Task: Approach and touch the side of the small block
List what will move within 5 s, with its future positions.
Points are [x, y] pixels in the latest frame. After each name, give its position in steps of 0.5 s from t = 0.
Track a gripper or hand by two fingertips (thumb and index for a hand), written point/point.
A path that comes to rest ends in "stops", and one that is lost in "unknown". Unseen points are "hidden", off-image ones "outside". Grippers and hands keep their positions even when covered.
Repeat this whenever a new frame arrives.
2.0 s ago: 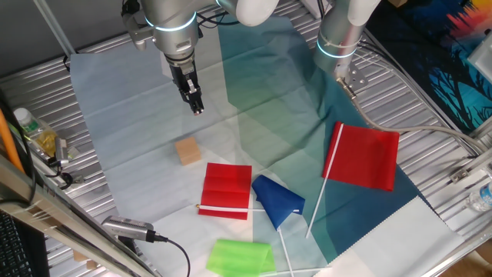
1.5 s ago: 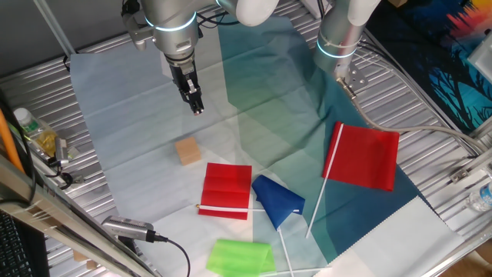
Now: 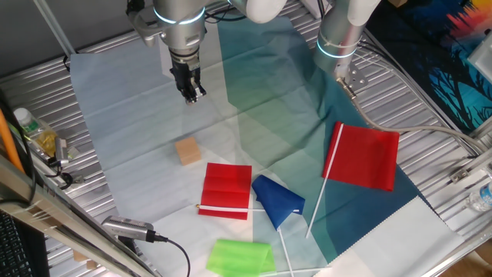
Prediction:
robot gripper: [191, 102]/[188, 102] [190, 103]/[187, 102] [184, 105]/[181, 103] [174, 106]/[171, 105] [169, 106]/[166, 106] stops

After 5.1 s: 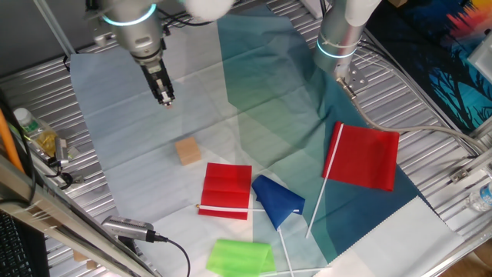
robot gripper: [169, 106]/[167, 105] [170, 106]/[168, 105] [169, 107]/[167, 106] [170, 111]/[168, 109] [174, 116]/[171, 115] [174, 125]/[172, 123] [175, 134]/[173, 132] [177, 139]/[175, 137] stops

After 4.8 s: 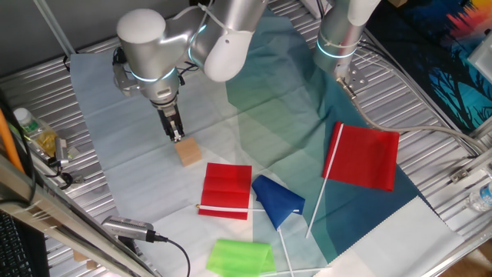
robot gripper: [179, 142]/[177, 140] [179, 142]/[177, 140] [176, 136]/[174, 135] [164, 138]/[163, 137] [153, 147]/[151, 146] [155, 156]/[154, 154] [162, 162]/[161, 159] [166, 162]/[164, 159] [167, 160]/[166, 157] [170, 157]/[169, 155] [173, 156]/[171, 153]

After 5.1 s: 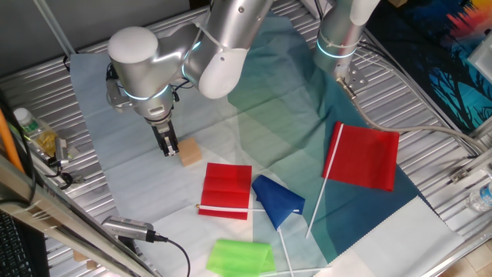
robot gripper: [173, 155]/[171, 153] [173, 155]/[171, 153] [175, 154]/[173, 152] [176, 153]/[174, 151] [171, 155]/[169, 153] [166, 164]/[164, 161] [171, 171]/[170, 169] [181, 171]/[180, 168] [188, 170]/[188, 167] [190, 168]/[189, 165] [191, 165]/[191, 162]

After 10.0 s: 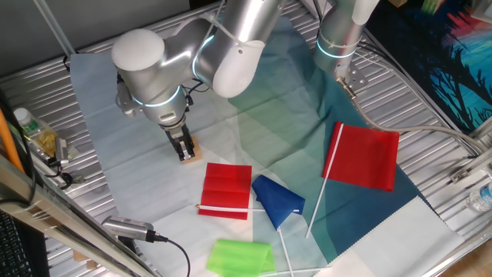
Rubik's cube: [430, 5] [413, 34] [413, 46] stops
robot gripper: [188, 158]/[187, 156] [191, 158]/[189, 156] [201, 153]/[200, 151] [214, 144]/[213, 142] [218, 140]/[216, 138] [215, 142]/[214, 140] [210, 144]/[209, 142] [205, 145]/[204, 143] [204, 145]/[202, 143] stops
human hand: [437, 6]/[425, 2] [417, 26]/[402, 22] [418, 28]/[400, 24] [427, 32]/[407, 30] [428, 29]/[410, 27] [441, 5]/[425, 3] outside outside outside outside outside

